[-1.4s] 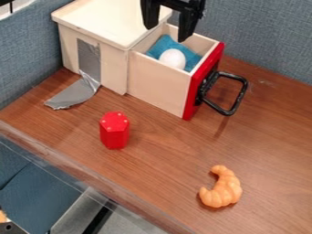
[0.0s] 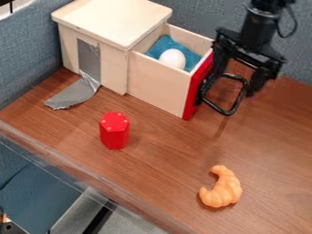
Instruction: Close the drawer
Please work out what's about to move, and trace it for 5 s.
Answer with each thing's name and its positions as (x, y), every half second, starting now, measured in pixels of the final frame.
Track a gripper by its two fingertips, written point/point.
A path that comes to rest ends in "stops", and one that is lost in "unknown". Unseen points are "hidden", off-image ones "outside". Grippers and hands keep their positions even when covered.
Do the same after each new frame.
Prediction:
wooden drawer with red front and black handle: (175, 71) (175, 71) (175, 71) (175, 71) (174, 71) (170, 69) (156, 64) (147, 60) (133, 54) (126, 51) (121, 49)
white ball: (172, 61) (172, 61) (172, 61) (172, 61) (171, 61) (167, 59) (154, 54) (145, 50) (132, 45) hidden hidden
blue cloth: (173, 56) (173, 56) (173, 56) (173, 56) (172, 56) (168, 54) (155, 49) (147, 46) (134, 41) hidden hidden
black robot gripper: (217, 77)/(249, 96) (236, 97)/(267, 117) (255, 103)/(288, 124) (254, 108)/(286, 128) (242, 120)/(274, 140) (230, 125)/(261, 144) (217, 112)/(248, 128) (206, 110)/(236, 127) (188, 106)/(217, 122) (180, 103)/(209, 117) (174, 99)/(203, 113)

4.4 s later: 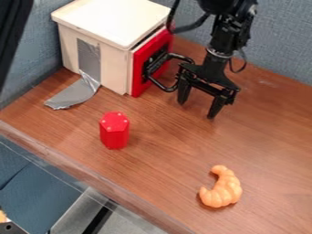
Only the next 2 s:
wooden drawer with red front and black handle: (127, 51) (122, 49) (119, 48) stops
black robot gripper: (181, 104)/(210, 118) (175, 100)/(204, 114) (175, 98)/(205, 111) (179, 94)/(214, 108) (176, 85)/(212, 99)

